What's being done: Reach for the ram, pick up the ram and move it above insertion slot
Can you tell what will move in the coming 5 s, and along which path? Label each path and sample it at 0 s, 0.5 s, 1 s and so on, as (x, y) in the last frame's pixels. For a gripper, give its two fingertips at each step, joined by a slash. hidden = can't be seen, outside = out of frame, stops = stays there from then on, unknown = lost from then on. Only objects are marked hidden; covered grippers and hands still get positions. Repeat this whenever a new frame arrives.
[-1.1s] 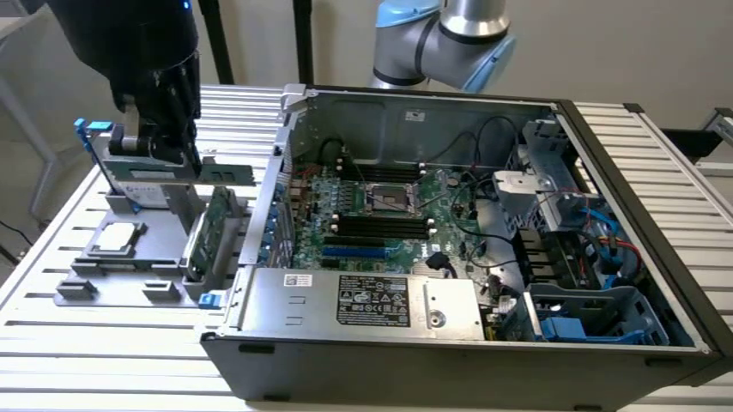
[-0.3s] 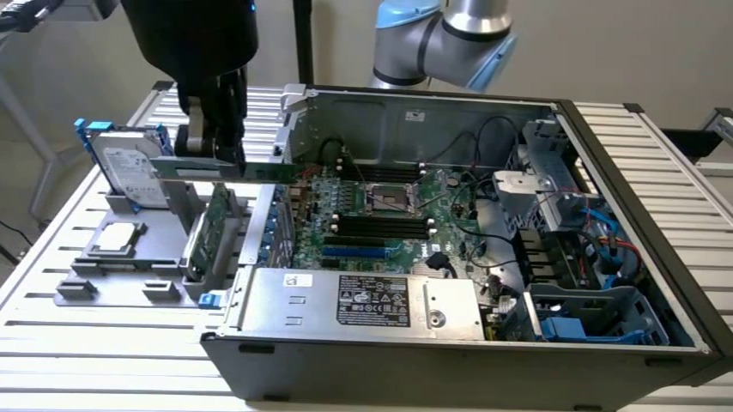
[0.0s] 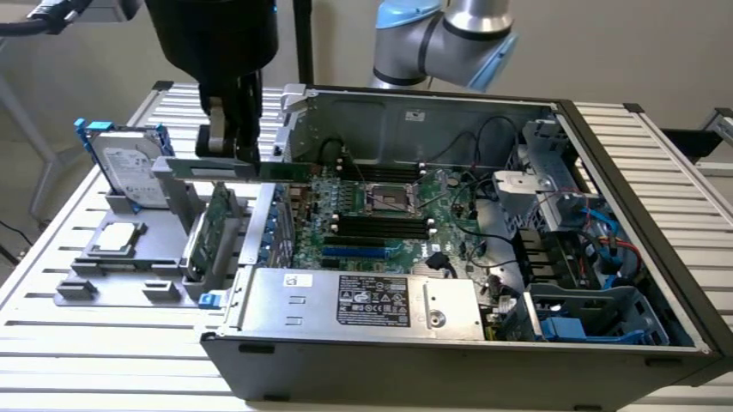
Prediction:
green RAM stick: (240, 171) (265, 170) (288, 170) (310, 171) (334, 168) (350, 162) (361, 153) (364, 149) (367, 145) (369, 142) (372, 140)
gripper: (253, 171)/(253, 174) (278, 170)/(277, 173) (302, 170)/(302, 173) (326, 171)/(326, 174) (348, 171)/(349, 174) (366, 166)/(366, 169) (376, 157)/(376, 160) (380, 149)/(380, 151) (382, 144)/(382, 147) stops

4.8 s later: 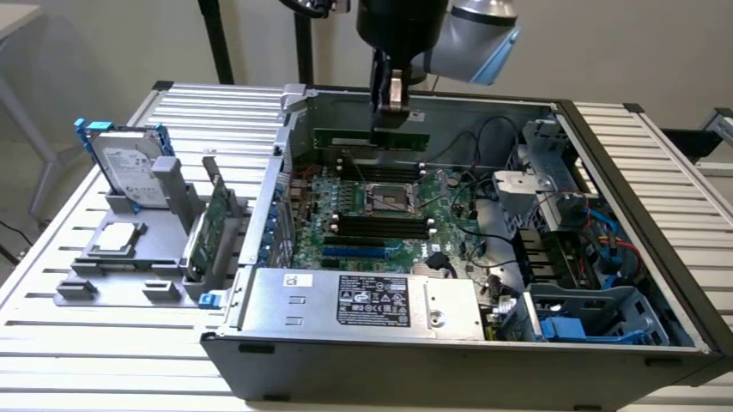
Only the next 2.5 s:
green RAM stick: (371, 140) (374, 140) (380, 141) (386, 142) (393, 143) (400, 144)
gripper: (384, 142)/(385, 144) (386, 140)/(387, 143) (389, 141)/(390, 143) (396, 143)/(396, 145) (404, 145)/(405, 147) (411, 145)/(411, 147)

